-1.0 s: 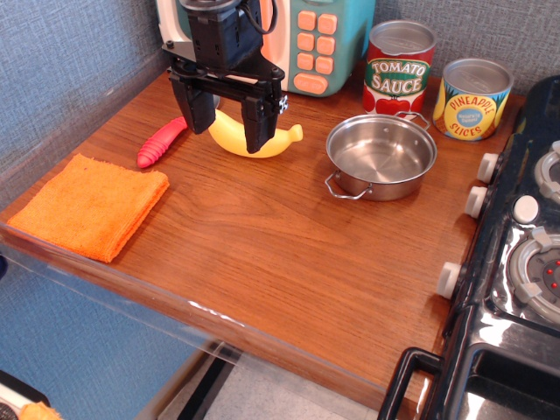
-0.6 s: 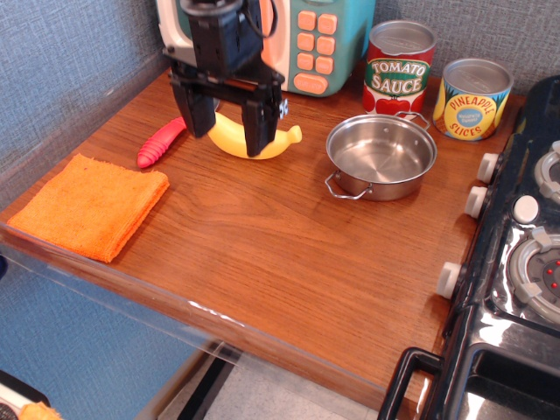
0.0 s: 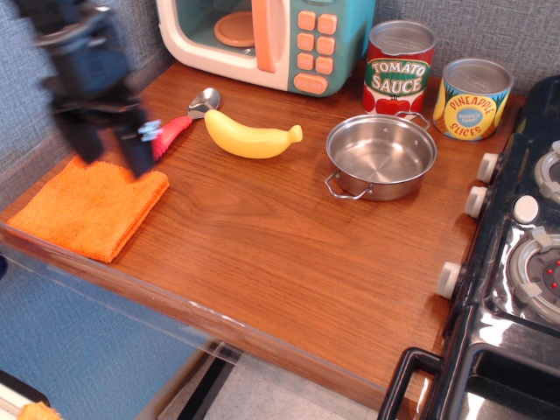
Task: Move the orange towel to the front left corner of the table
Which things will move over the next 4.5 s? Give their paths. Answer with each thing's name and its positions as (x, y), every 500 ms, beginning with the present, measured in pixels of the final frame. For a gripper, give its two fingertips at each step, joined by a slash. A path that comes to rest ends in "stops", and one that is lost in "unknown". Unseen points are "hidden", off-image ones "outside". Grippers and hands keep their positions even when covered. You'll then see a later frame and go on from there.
orange towel: (89, 207) (89, 206) (89, 205) (89, 206) (120, 218) (195, 245) (271, 273) (290, 295) (282, 296) (282, 296)
black robot gripper: (90, 160)/(141, 175) (42, 207)/(88, 228) (53, 203)/(95, 220) (54, 208)/(96, 228) (84, 222)/(127, 245) (157, 248)/(205, 273) (230, 275)/(283, 302) (247, 305)/(302, 333) (220, 288)/(283, 315) (190, 237)/(255, 271)

